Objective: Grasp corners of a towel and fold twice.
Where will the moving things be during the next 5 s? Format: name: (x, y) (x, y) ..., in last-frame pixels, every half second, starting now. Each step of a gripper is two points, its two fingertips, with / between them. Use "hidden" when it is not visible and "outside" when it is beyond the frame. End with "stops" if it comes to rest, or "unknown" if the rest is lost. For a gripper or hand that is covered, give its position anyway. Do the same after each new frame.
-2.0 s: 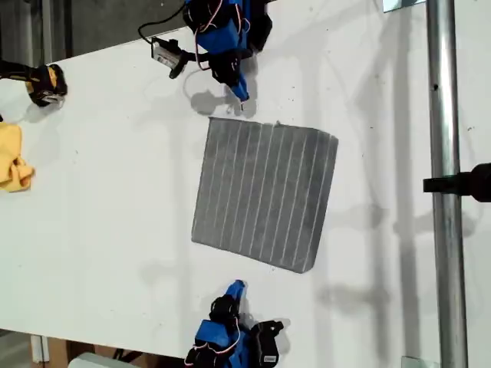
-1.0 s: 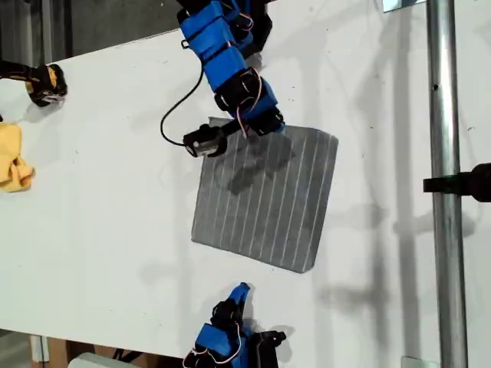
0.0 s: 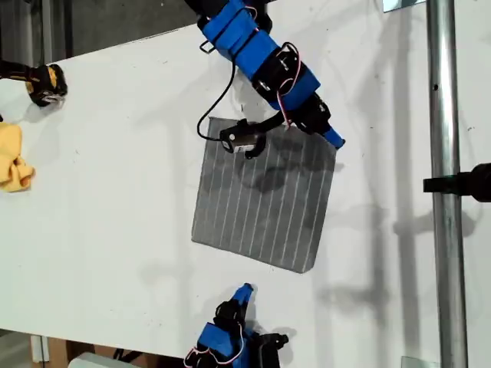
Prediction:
robot's left gripper: (250, 284)/(250, 284) (254, 285)/(254, 285) (254, 285)/(254, 285) (255, 286)/(255, 286) (256, 280)/(256, 280) (293, 249)/(293, 250) (292, 262)/(276, 273) (303, 251)/(289, 262) (300, 256)/(296, 261) (311, 250)/(310, 251) (318, 259)/(317, 260)
robot's right gripper: (322, 127)/(332, 142) (312, 125)/(321, 143) (318, 131)/(325, 146) (318, 132)/(318, 133) (316, 133)/(316, 134) (316, 134)/(316, 134) (316, 134)/(316, 134) (316, 134)/(316, 135) (317, 133)/(317, 134) (316, 129)/(317, 130) (321, 106)/(322, 106)

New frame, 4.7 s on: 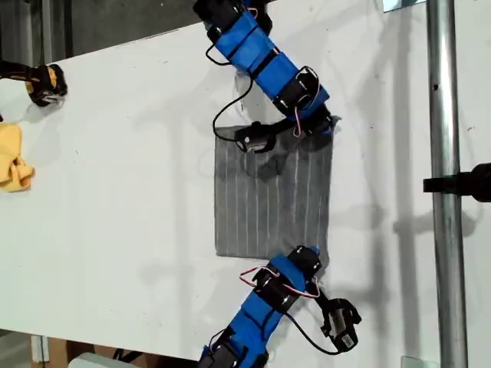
gray striped towel: (273, 192) (269, 189) (250, 189) (244, 187) (244, 192) (245, 197) stops
robot's left gripper: (317, 253)/(316, 253) (309, 258)/(308, 259) (254, 246)/(254, 247) (241, 244)/(240, 245) (249, 248)/(248, 249) (260, 252)/(254, 260) (251, 272)/(240, 287) (251, 283)/(250, 286) stops
robot's right gripper: (321, 118)/(321, 118) (306, 105)/(306, 106) (242, 111)/(242, 111) (231, 109)/(231, 109) (244, 105)/(244, 105) (256, 113)/(256, 113) (249, 108)/(249, 110) (241, 89)/(241, 89) (239, 90)/(239, 91) (240, 116)/(243, 139) (244, 119)/(248, 143)

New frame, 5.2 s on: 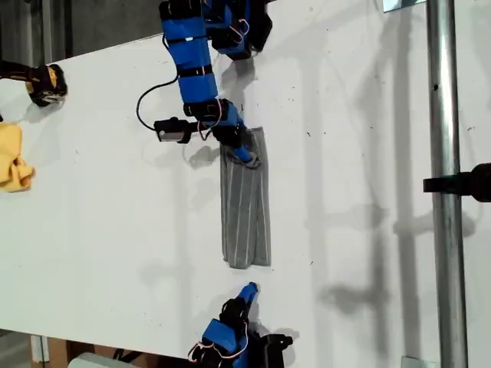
gray striped towel: (245, 199) (245, 199) (245, 199) (245, 200) (245, 203) (243, 189) (238, 149) (239, 173) (241, 190) stops
robot's right gripper: (242, 128)/(245, 152) (236, 123)/(238, 148) (236, 113)/(239, 139) (242, 120)/(245, 146) (242, 139)/(242, 141) (234, 131)/(234, 132) (227, 91)/(227, 91) (228, 161)/(228, 162) (236, 194)/(237, 195) (233, 201)/(234, 212) (210, 135)/(210, 135)

